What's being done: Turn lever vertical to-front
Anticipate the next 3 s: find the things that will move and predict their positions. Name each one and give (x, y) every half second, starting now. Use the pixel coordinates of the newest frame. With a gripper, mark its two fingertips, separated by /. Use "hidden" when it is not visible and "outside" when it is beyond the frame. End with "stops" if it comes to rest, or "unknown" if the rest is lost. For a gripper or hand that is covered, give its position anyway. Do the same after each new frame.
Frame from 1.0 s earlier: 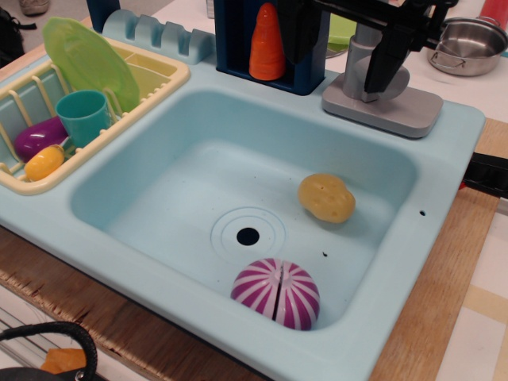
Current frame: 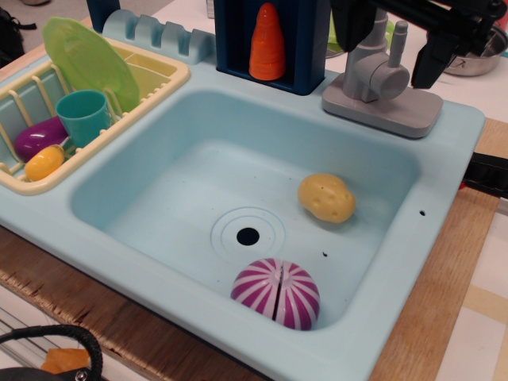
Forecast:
grey faucet lever: (392, 70) (392, 70) (392, 70) (390, 72) (387, 76) hidden (381, 86)
black robot gripper: (348, 51)/(421, 87) (380, 38)/(445, 77) (389, 40)/(418, 59) (383, 46)/(409, 59) (372, 56)/(397, 65) (318, 135)/(335, 141) (301, 171)/(316, 175)

